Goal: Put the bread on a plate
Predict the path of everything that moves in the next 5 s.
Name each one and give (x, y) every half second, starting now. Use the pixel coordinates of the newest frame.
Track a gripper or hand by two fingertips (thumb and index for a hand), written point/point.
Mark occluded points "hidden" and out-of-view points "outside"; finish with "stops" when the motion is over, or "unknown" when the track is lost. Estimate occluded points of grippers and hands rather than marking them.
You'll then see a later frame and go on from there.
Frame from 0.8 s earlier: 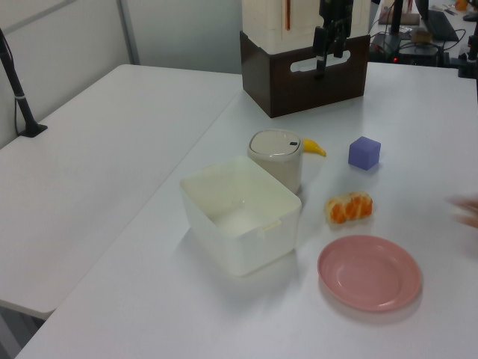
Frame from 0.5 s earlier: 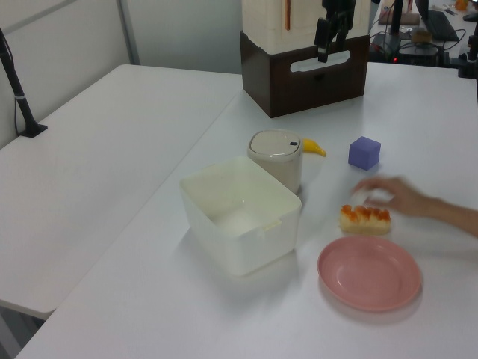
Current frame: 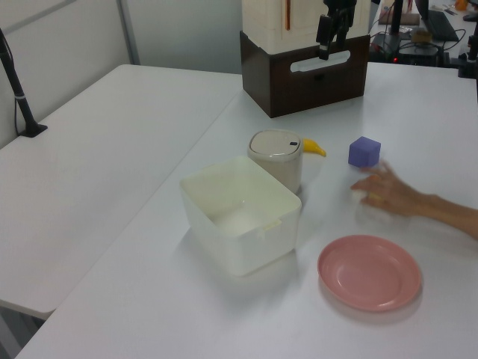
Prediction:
bread with orange top: (384, 194) (387, 192) (389, 193) (391, 194) (391, 194) (391, 194) (391, 194) (391, 194) (391, 194) (391, 194) (383, 185)
small white garlic: (362, 215) (349, 222) stops
human hand: (361, 200)/(351, 188) (391, 202)/(380, 182) outside outside outside outside outside outside outside outside outside
gripper: (339, 49)/(324, 60) (339, 51)/(324, 62) (338, 51)/(324, 63) (338, 51)/(323, 63) (337, 52)/(323, 64) (336, 56)/(322, 68) (348, 67)/(336, 80) (375, 101)/(366, 117) (390, 159)/(386, 178) (392, 182)/(389, 201) (381, 183)/(380, 192)

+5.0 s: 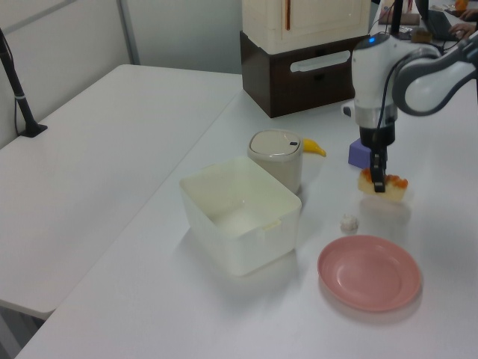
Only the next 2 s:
bread with orange top: (382, 185) (375, 210) (370, 236) (368, 254) (365, 257)
gripper: (381, 183)/(380, 192) (377, 200)/(376, 211) (368, 230)/(366, 247) (370, 232)/(366, 260) (351, 163)/(340, 185)

